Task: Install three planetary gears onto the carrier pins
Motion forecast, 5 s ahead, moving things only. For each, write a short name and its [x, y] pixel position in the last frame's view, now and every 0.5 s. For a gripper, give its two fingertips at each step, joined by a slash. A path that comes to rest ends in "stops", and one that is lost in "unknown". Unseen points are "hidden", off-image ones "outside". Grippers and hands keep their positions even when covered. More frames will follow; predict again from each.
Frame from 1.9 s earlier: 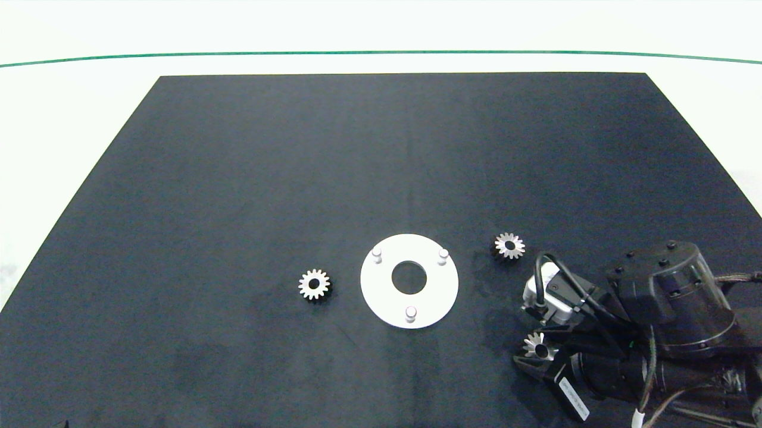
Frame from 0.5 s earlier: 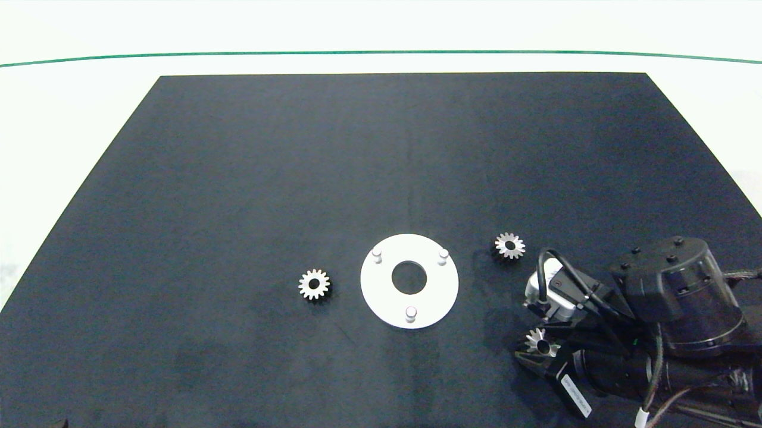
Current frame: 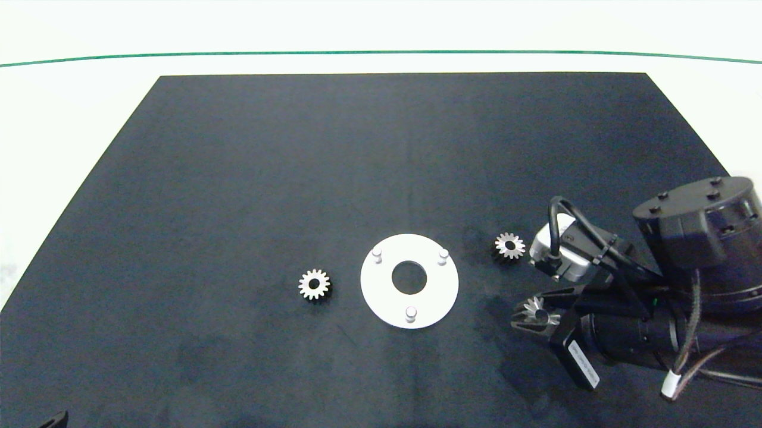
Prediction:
small silver gear: [537, 314] [480, 288] [454, 293] [431, 300] [411, 307] [409, 310] stops
robot's left gripper: outside/[60, 426] outside/[52, 415] outside/[45, 410] outside/[41, 407] outside/[41, 406] outside/[37, 403] stops
robot's right gripper: [527, 311]/[529, 309] [474, 283]/[476, 280] [428, 305]/[430, 303] [416, 305]/[418, 303] [408, 303]/[409, 301] [406, 305]/[407, 302] [381, 336]/[425, 274] [382, 337]/[426, 275] [447, 283]/[498, 229] [535, 269]/[587, 232] [528, 254]/[579, 223]

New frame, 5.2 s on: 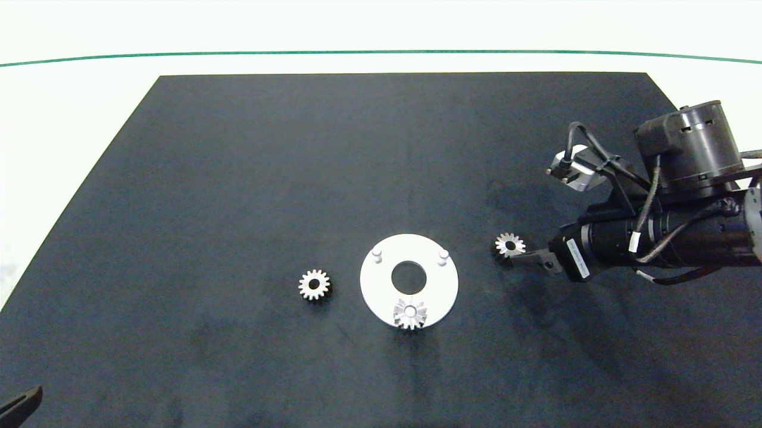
robot's left gripper: outside/[35, 402] outside/[35, 402] outside/[32, 399] outside/[33, 398] outside/[32, 397] outside/[33, 398] outside/[31, 397] outside/[28, 397] outside/[22, 395] stops
robot's right gripper: [515, 256]/[564, 226] [496, 251]/[540, 223] [492, 254]/[528, 231] [491, 253]/[519, 235] [492, 252]/[513, 238] [496, 250]/[509, 241] [500, 249]/[507, 244] [503, 247]/[505, 246] [505, 241]/[507, 240] [504, 241]/[506, 240] [481, 258]/[527, 227]

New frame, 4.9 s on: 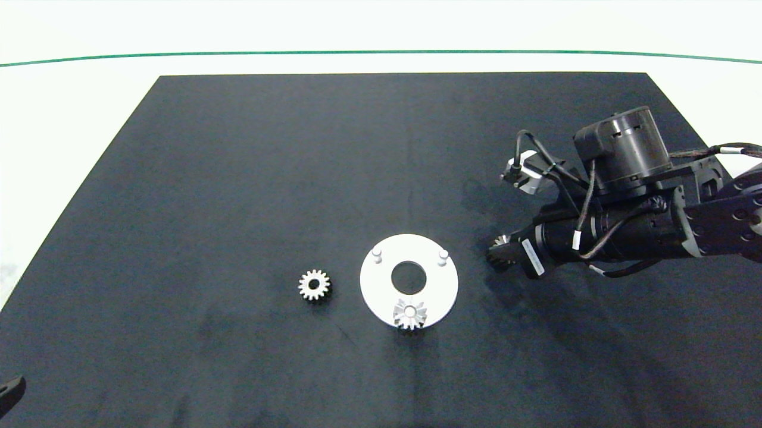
robot's right gripper: [481, 258]/[527, 227] [481, 259]/[526, 228] [480, 260]/[525, 229] [485, 261]/[523, 234] [487, 257]/[518, 236] [490, 254]/[515, 237] [494, 253]/[511, 241] [497, 251]/[508, 244] [500, 249]/[504, 246] [502, 247]/[503, 247] [503, 242]/[504, 242]

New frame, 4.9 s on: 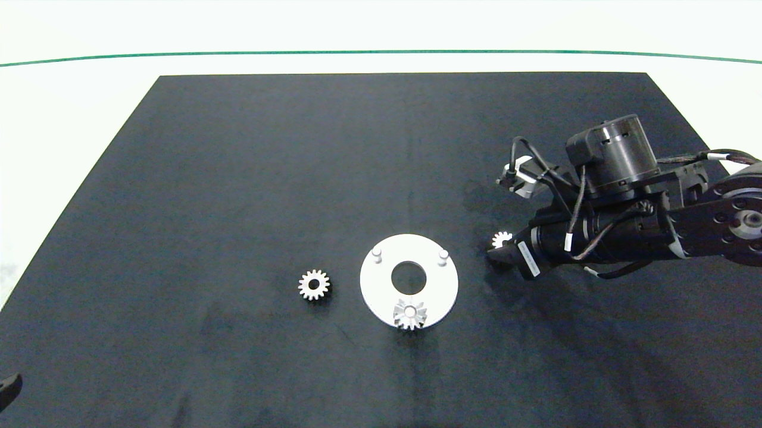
small silver gear: [504, 247] [505, 239] [502, 228] [477, 243] [466, 247] stops
robot's right gripper: [503, 243]/[504, 243] [505, 235]/[505, 235] [504, 224]/[504, 223] [488, 221]/[488, 221] [483, 222]/[484, 222] [474, 253]/[521, 215] [477, 254]/[524, 217] [470, 256]/[516, 220] [465, 254]/[508, 223] [462, 253]/[496, 227] [460, 249]/[487, 228]

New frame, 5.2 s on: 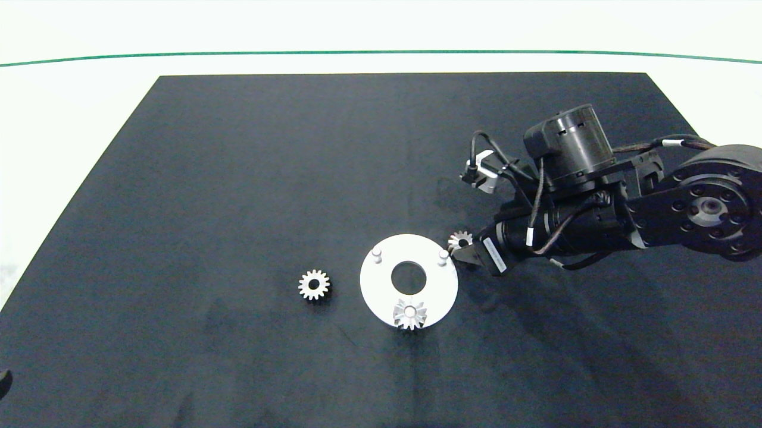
robot's left gripper: outside/[2, 388] outside/[1, 387] outside outside outside outside outside stops
robot's right gripper: [460, 249]/[484, 230] [460, 251]/[481, 235] [458, 252]/[479, 235] [455, 249]/[476, 233] [453, 253]/[473, 237] stops

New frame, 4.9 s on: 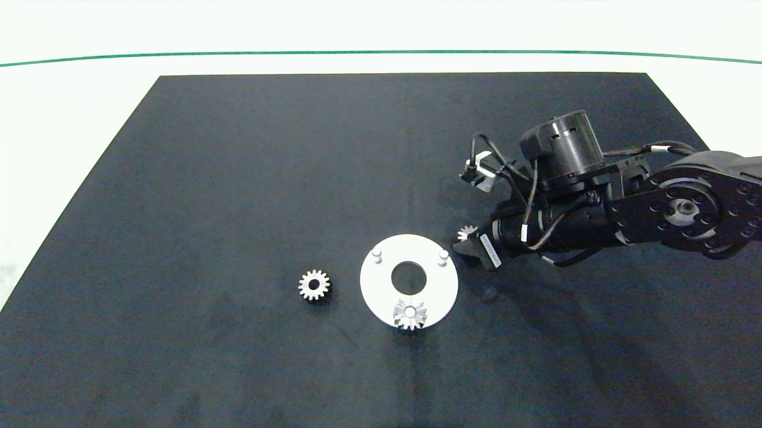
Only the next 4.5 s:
small silver gear: [469, 240] [470, 240] [470, 242] [470, 243] [469, 244] [470, 243] [470, 243] [468, 242] [461, 242] [454, 241]
robot's right gripper: [468, 237]/[468, 237] [471, 233]/[471, 233] [471, 235]/[471, 235] [471, 238]/[471, 238] [469, 241]/[469, 241] [469, 245]/[469, 245] [470, 240]/[470, 240] [471, 233]/[471, 233] [470, 224]/[470, 224] [453, 230]/[453, 230]

